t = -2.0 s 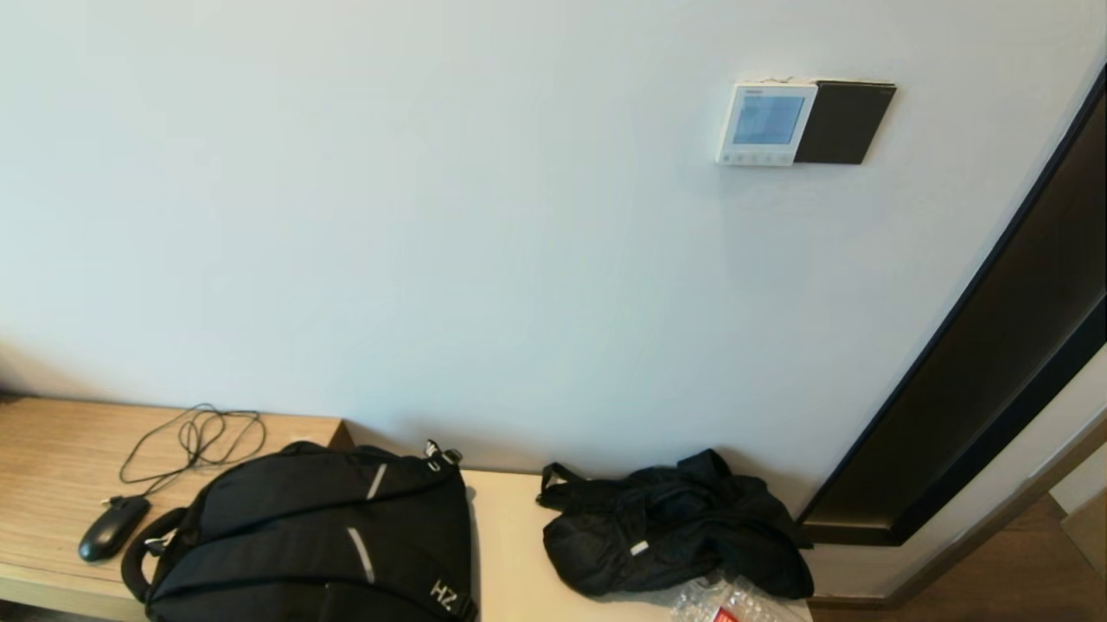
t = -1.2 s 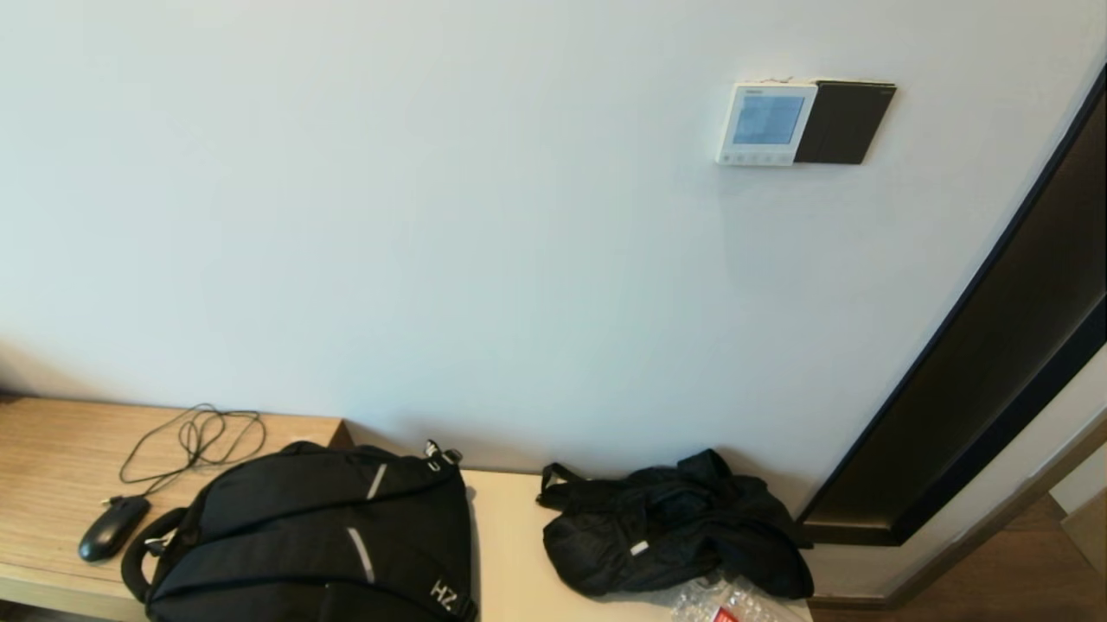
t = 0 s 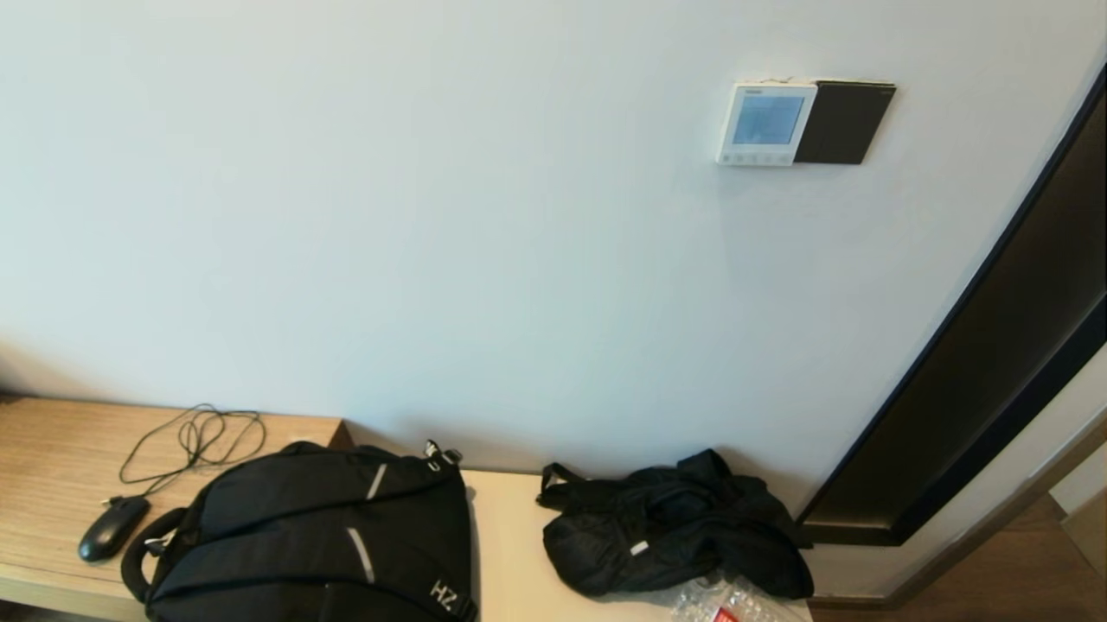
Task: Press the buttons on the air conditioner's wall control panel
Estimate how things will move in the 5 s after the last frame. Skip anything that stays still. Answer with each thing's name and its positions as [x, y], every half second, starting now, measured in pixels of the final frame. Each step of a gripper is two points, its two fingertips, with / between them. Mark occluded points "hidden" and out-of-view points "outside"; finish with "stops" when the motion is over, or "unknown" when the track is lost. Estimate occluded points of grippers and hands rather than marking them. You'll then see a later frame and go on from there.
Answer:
robot's right gripper: outside outside [1014, 195]/[1019, 195] [881, 162]/[885, 161] [811, 160]/[815, 160] [803, 149]/[806, 148] [793, 149]/[796, 148] [791, 151]/[794, 151] [793, 154]/[796, 154] [763, 151]/[766, 150] [763, 148]/[766, 147]

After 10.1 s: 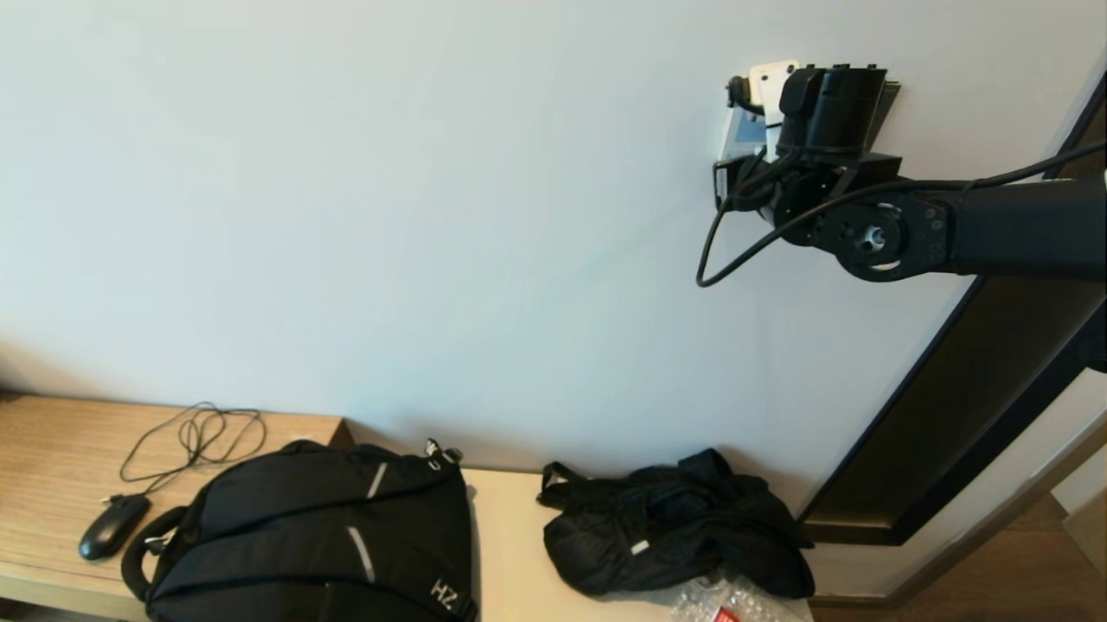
robot's right gripper: [752, 154]/[755, 154] [794, 125]/[798, 124] [940, 173]/[945, 172] [1077, 334]/[1083, 333] outside outside outside outside stops

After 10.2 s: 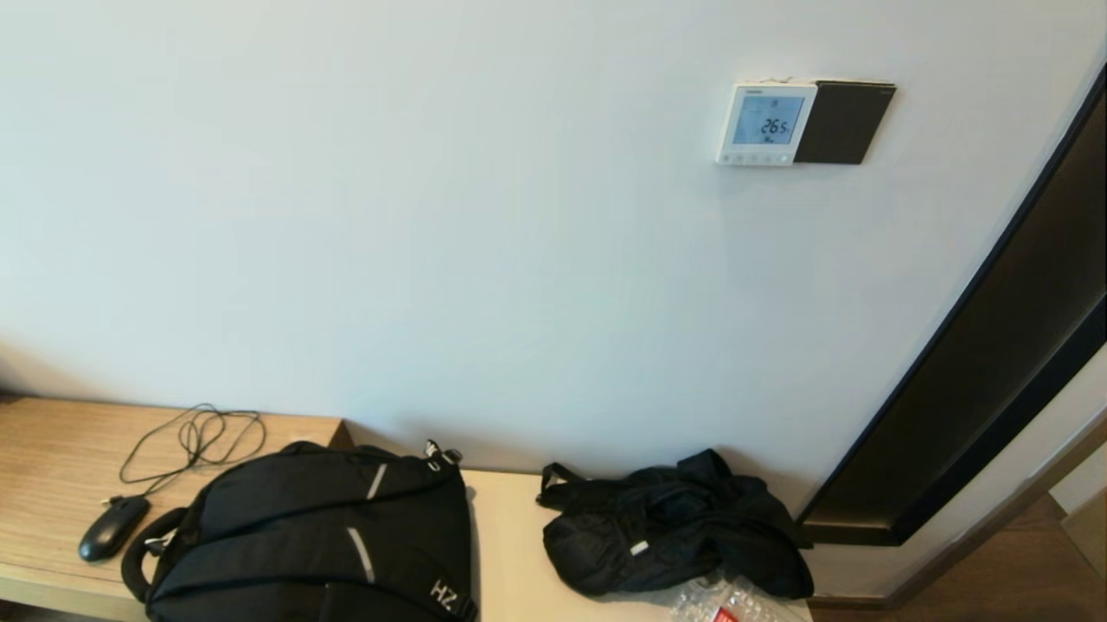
robot's right gripper: outside outside [989, 180]/[993, 180] [884, 151]/[888, 151] [818, 150]/[822, 150] [791, 156]/[794, 156] [787, 149]/[790, 149] [783, 148]/[786, 148] [810, 128]/[813, 127] [973, 161]/[978, 161] outside

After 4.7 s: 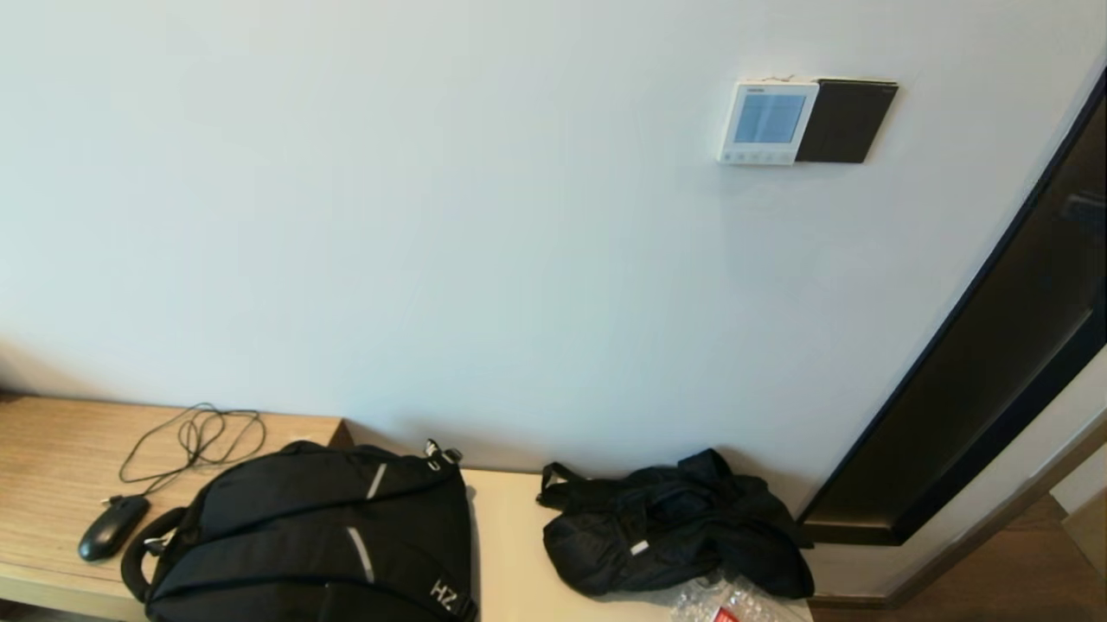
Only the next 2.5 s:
robot's right gripper: [1070, 190]/[1076, 190] outside outside outside outside outside

